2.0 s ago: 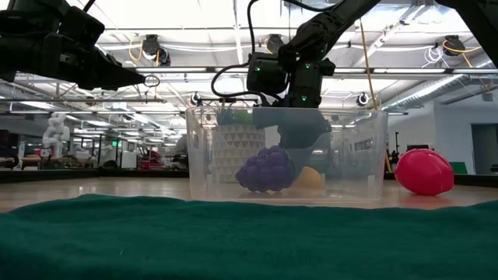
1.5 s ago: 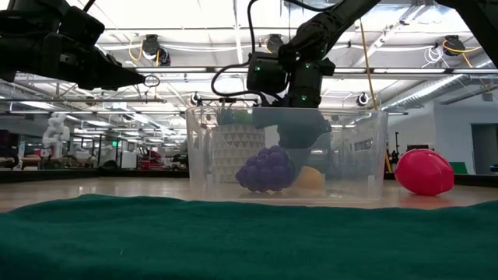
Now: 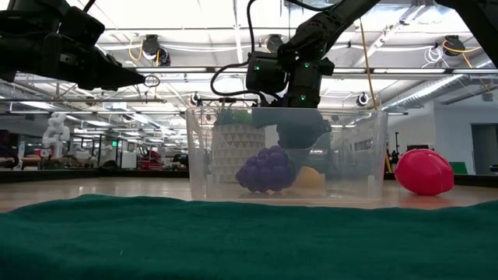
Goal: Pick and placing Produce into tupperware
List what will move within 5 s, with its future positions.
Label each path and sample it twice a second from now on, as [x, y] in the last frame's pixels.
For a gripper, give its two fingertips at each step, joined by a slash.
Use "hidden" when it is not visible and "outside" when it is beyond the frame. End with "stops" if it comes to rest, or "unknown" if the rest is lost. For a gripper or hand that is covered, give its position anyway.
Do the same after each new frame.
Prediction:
yellow toy corn: [298, 180] [289, 169] [290, 165] [291, 160] [283, 139] [275, 118] [276, 105] [284, 98] [286, 98] [286, 87] [287, 73]
robot's right gripper: [292, 176]/[291, 176] [283, 165]/[282, 165] [284, 164]/[282, 165] [284, 158]/[283, 159] [277, 137]/[276, 140] [273, 114]/[271, 118] [276, 111]/[274, 115] [285, 99]/[283, 104] [285, 99]/[283, 104] [288, 91]/[286, 97] [287, 64]/[285, 71]

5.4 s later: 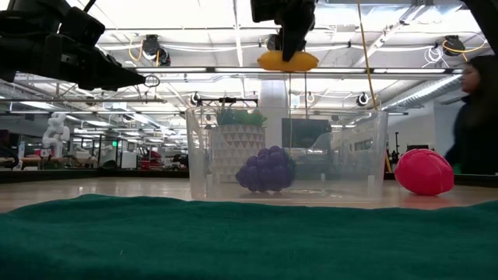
yellow toy corn: [288, 61] [290, 53] [295, 42] [301, 30] [300, 34] [298, 52] [305, 82] [300, 83] [298, 96] [296, 108] [296, 114]
robot's right gripper: [287, 61]/[285, 69] [289, 55]/[286, 63] [295, 42]/[291, 53] [302, 31]/[297, 44] [301, 33]/[296, 45] [301, 61]/[295, 71] [307, 85]/[301, 92] [297, 83]/[291, 91] [292, 85]/[287, 93] [298, 114]/[293, 120] [296, 117]/[291, 122]

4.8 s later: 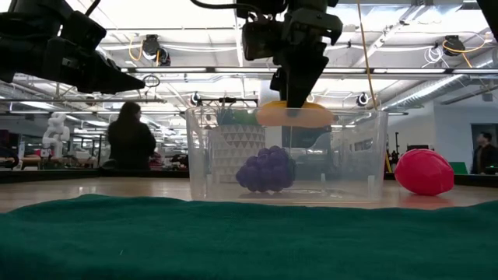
yellow toy corn: [296, 114] [296, 114] [296, 124] [296, 134] [296, 136] [293, 135] [296, 138] [299, 146] [303, 154] [305, 161] [306, 165]
robot's right gripper: [295, 117]/[290, 122] [296, 116]/[291, 122] [294, 123]/[289, 128] [297, 138]/[292, 142] [297, 138]/[292, 142] [296, 136]/[291, 141] [301, 147]/[298, 151] [302, 155]/[298, 158] [301, 156]/[298, 158] [298, 161]/[295, 164] [298, 168]/[295, 170]

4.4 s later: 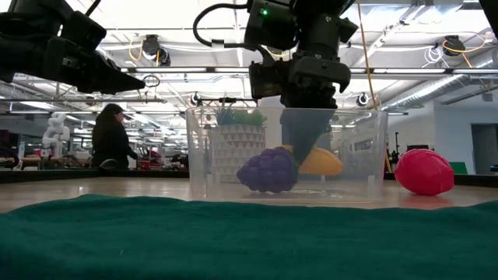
yellow toy corn: [305, 160] [306, 164] [307, 169] [307, 174] stops
purple toy grapes: [268, 170] [272, 171] [276, 171] stops
clear plastic container: [287, 156] [289, 156] [291, 156] [293, 156] [295, 156] stops
robot's right gripper: [301, 162]/[297, 164] [294, 163]/[291, 166] [299, 171]/[296, 173] [299, 175]/[296, 177] [299, 178]/[296, 179] [296, 177]/[294, 179] [298, 178]/[294, 180] [298, 178]/[294, 180] [293, 159]/[290, 164] [290, 136]/[287, 145] [295, 134]/[292, 143]

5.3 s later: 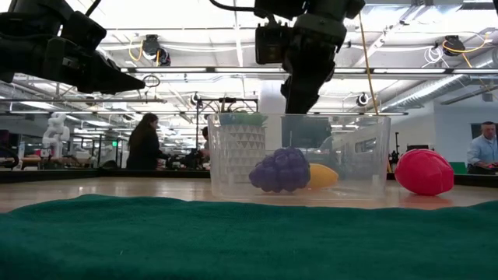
robot's right gripper: [294, 119]/[290, 129] [299, 121]/[296, 128] [300, 124]/[298, 127] [301, 122]/[301, 122] [299, 95]/[299, 95] [300, 64]/[300, 64] [298, 37]/[298, 37] [292, 5]/[292, 5] outside outside outside

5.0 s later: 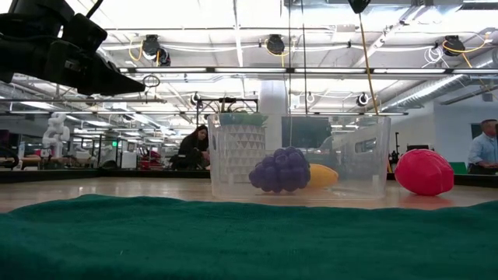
robot's left gripper: [145, 87]/[144, 87] [145, 88]/[144, 87] [145, 87]/[144, 87] [147, 84]/[146, 84] [149, 75]/[148, 74] [151, 72]/[150, 71] [149, 81]/[148, 80] stops
robot's right gripper: outside outside outside [355, 28]/[355, 28] [354, 58]/[354, 58] [358, 64]/[358, 64] [359, 65]/[359, 65] [360, 65]/[360, 65] [364, 45]/[364, 45] [357, 38]/[357, 38] [362, 29]/[362, 29]

